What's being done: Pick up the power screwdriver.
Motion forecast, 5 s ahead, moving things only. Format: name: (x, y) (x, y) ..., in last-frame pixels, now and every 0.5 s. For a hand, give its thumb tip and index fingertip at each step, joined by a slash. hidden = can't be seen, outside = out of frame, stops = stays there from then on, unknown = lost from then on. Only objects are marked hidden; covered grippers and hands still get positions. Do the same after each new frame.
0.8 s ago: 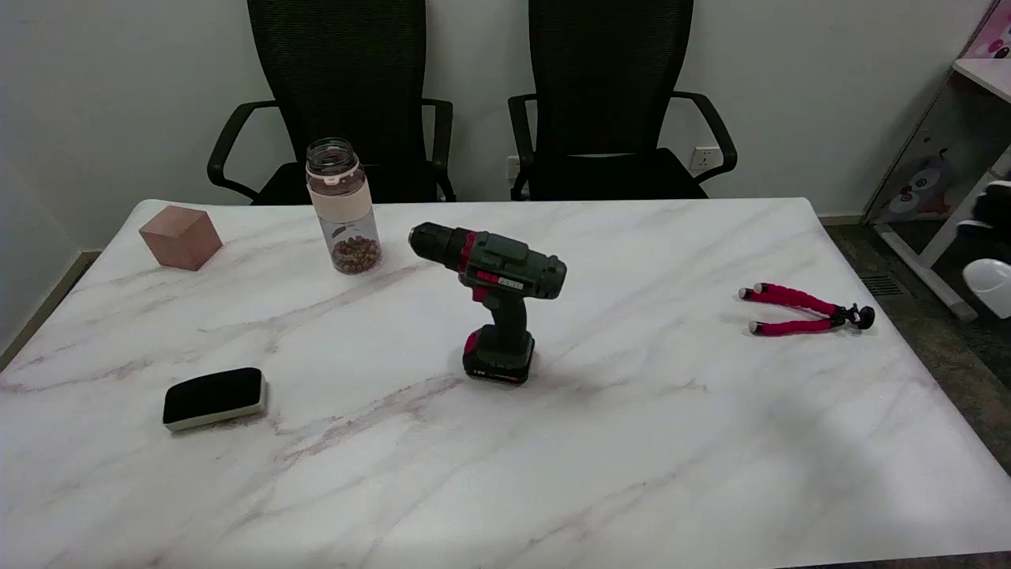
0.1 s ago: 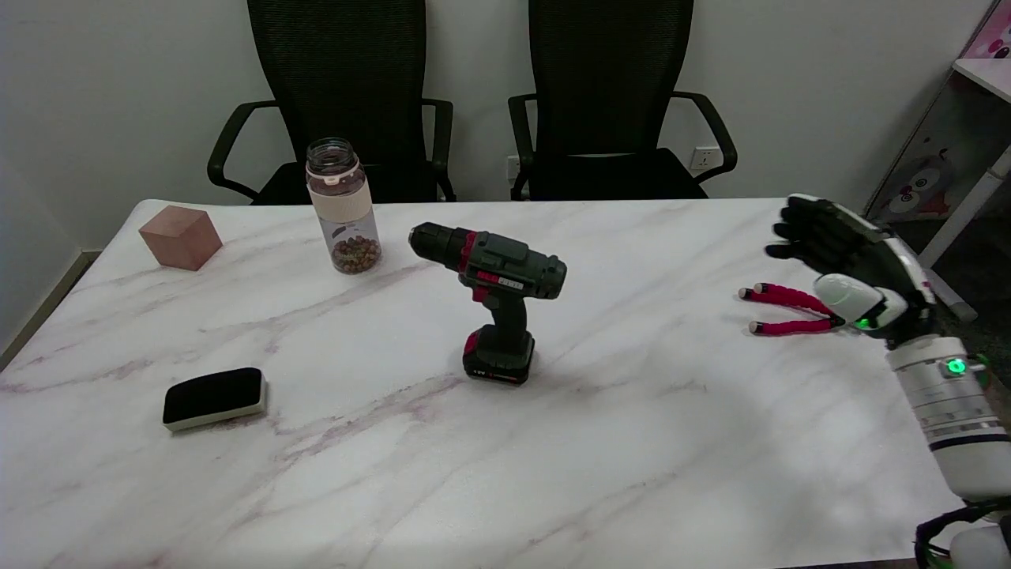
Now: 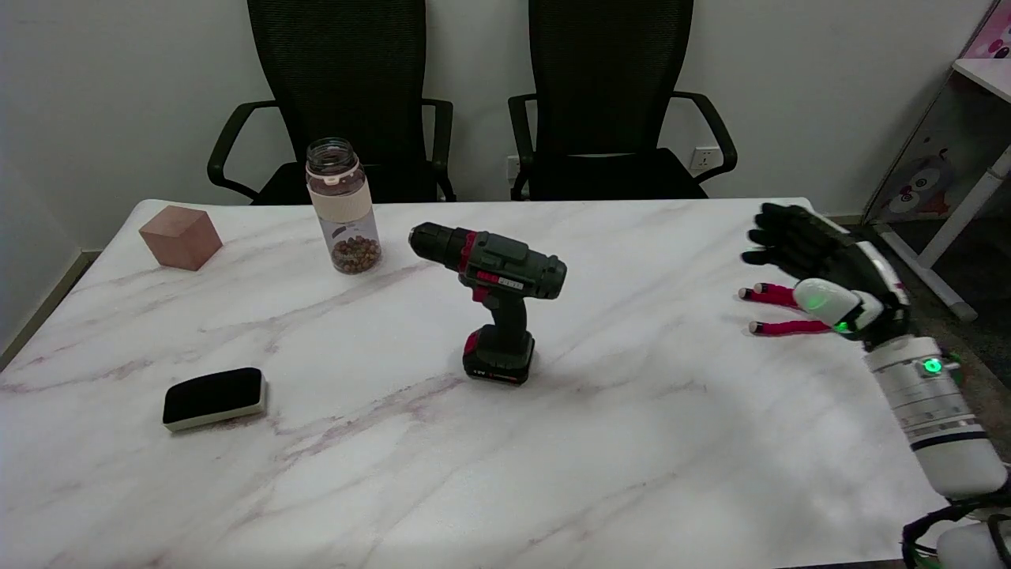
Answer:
black and white robot hand: (796, 289)/(763, 207) (705, 310)/(662, 231) (632, 319)/(594, 245) (585, 326)/(553, 261) (538, 333)/(513, 277) (500, 334)/(477, 291) (479, 329)/(457, 306) (468, 335)/(451, 303) (479, 346)/(451, 289) (489, 344)/(459, 289) (494, 340)/(465, 289)

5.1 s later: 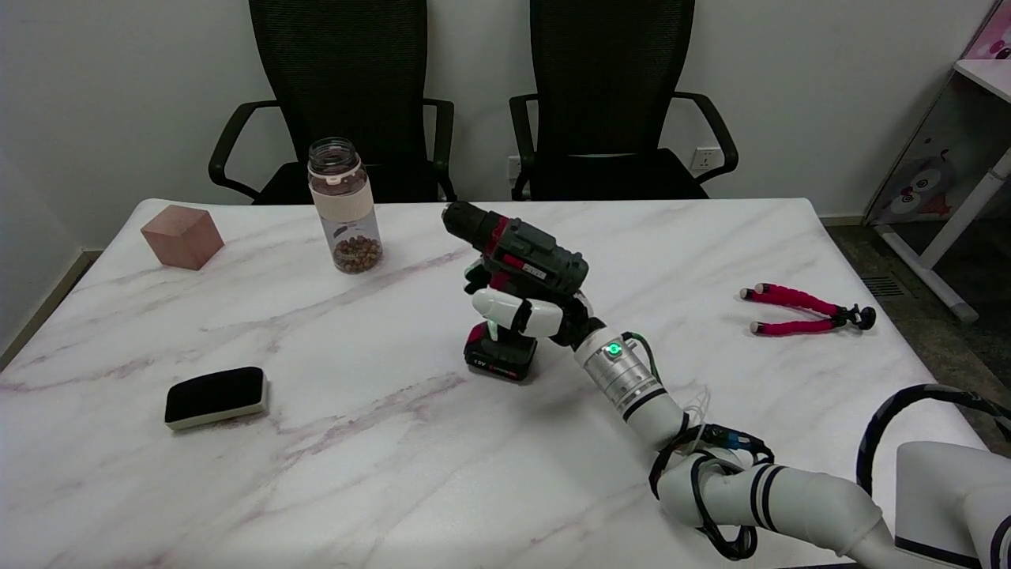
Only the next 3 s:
dark green and red power screwdriver: (512, 286) (515, 286) (515, 286) (523, 258) (535, 223) (550, 182) (566, 142)
black and white robot hand: (494, 340)/(466, 289) (502, 341)/(475, 289) (507, 341)/(480, 283) (514, 314)/(487, 250) (524, 281)/(498, 212) (536, 245)/(511, 171) (549, 208)/(525, 130)

